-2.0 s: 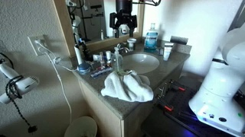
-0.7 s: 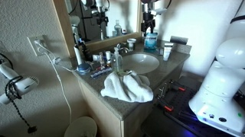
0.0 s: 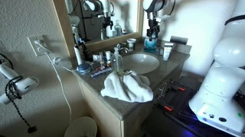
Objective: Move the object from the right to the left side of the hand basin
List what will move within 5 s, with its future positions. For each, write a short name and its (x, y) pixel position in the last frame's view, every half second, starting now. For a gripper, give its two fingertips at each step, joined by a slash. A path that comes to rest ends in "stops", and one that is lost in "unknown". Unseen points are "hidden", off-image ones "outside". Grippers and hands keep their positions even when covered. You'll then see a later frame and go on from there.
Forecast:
gripper: (156, 38)/(151, 41) (158, 41)/(152, 44) (160, 45)/(154, 48) (162, 47)/(157, 51) (163, 48)/(157, 51) (164, 49)/(159, 53) (164, 52)/(159, 56) (162, 54)/(160, 56) (161, 55)/(161, 55) (161, 54)/(160, 55) (159, 51)/(159, 51)

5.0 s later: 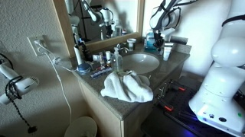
gripper: (159, 51)/(159, 51) (162, 50)/(158, 53) (163, 50)/(157, 54) (163, 50)/(157, 55) (164, 50)/(158, 55) (162, 52)/(158, 55) (160, 54)/(160, 54) (160, 54)/(160, 54) (157, 52)/(157, 52) (156, 48)/(156, 48) (156, 44)/(156, 44)

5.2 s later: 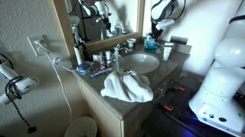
silver pill blister pack: (158, 46) (154, 43) (148, 42) (139, 43) (131, 45) (123, 46) (120, 48) (116, 51) (114, 52) (115, 48) (115, 46)
gripper: (156, 42)/(156, 42) (155, 38)/(155, 38) (147, 36)/(147, 36) (138, 33)/(138, 33) (129, 35)/(129, 35) (122, 40)/(122, 40) (118, 41)/(118, 41) (113, 44)/(113, 44) (110, 46)/(110, 46) (112, 41)/(112, 41) (112, 39)/(112, 39)

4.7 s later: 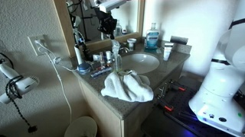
silver pill blister pack: (116, 46) (115, 46) (112, 48) (111, 49) (111, 50) (112, 50) (110, 52) (106, 56) (105, 58) (105, 60) (104, 61)
gripper: (112, 39)/(112, 39) (111, 39)/(111, 39) (107, 41)/(107, 41) (105, 43)/(105, 43) (105, 44)/(105, 44) (105, 48)/(105, 48) (103, 51)/(103, 51) (99, 51)/(99, 51) (101, 52)/(101, 52) (101, 57)/(100, 57) (100, 60)/(100, 60)

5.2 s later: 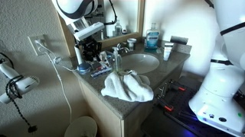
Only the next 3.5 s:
silver pill blister pack: (104, 61) (103, 66) (102, 69) (102, 70) stops
gripper: (99, 61)/(99, 61) (97, 65)/(97, 65) (96, 68)/(96, 68) (93, 69)/(93, 69) (95, 69)/(92, 71) (97, 65)/(87, 70) (95, 54)/(81, 59) (97, 36)/(82, 39)

